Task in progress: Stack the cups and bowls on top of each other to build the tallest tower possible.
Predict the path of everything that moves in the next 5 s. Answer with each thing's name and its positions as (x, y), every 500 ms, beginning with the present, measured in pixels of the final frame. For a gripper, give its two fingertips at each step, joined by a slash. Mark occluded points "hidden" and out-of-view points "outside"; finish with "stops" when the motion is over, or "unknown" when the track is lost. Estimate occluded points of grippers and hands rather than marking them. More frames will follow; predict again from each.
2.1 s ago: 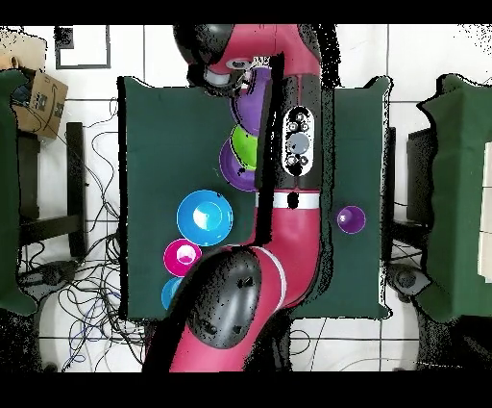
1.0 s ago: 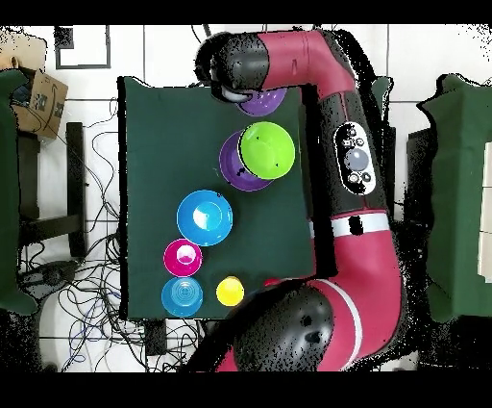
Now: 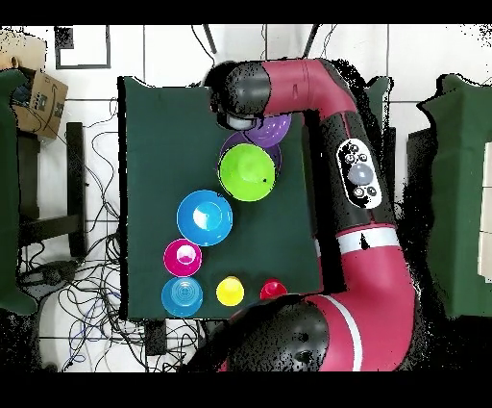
large purple bowl: (264, 115) (266, 119) (270, 125) (274, 131) (269, 122) (275, 113) (282, 108) (281, 122) (279, 140) (268, 159) (266, 164)
green bowl: (248, 172) (251, 176) (250, 178) (253, 177) (254, 175) (255, 175) stops
gripper: (239, 104)/(239, 104) (242, 122)/(242, 122) (249, 132)/(249, 132) (249, 122)/(249, 122) (239, 107)/(239, 107) (253, 84)/(253, 84) (255, 86)/(255, 86) (255, 104)/(255, 104) (254, 135)/(254, 135) (248, 150)/(248, 150) (246, 151)/(246, 151)

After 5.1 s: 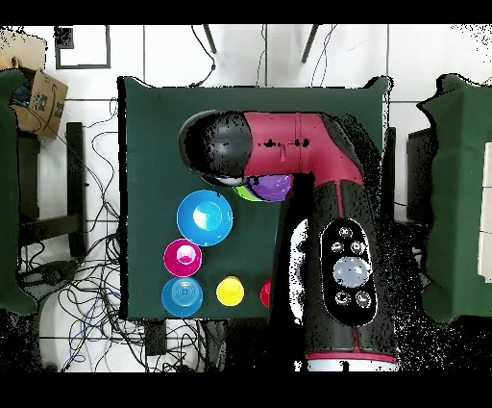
large purple bowl: (266, 165) (269, 169) (265, 166) (261, 173) (258, 171) (257, 170) (257, 170) (257, 170) (257, 170) hidden hidden
gripper: (247, 151)/(247, 151) (250, 155)/(250, 155) (245, 156)/(245, 156) (240, 164)/(240, 164) (238, 163)/(238, 163) (227, 160)/(244, 163) (225, 159)/(243, 163) (223, 155)/(241, 159) (216, 123)/(233, 128) (193, 109)/(209, 115) (180, 125)/(194, 132)

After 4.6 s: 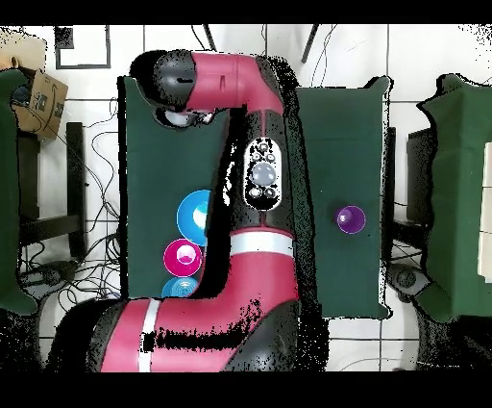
gripper: (190, 107)/(206, 114) (178, 136)/(192, 144) (179, 157)/(195, 166) (185, 172)/(203, 185) (193, 179)/(209, 191) (201, 179)/(216, 190) (204, 174)/(219, 186) (214, 161)/(229, 172) (227, 140)/(240, 150) (219, 132)/(232, 142) (200, 131)/(213, 141)

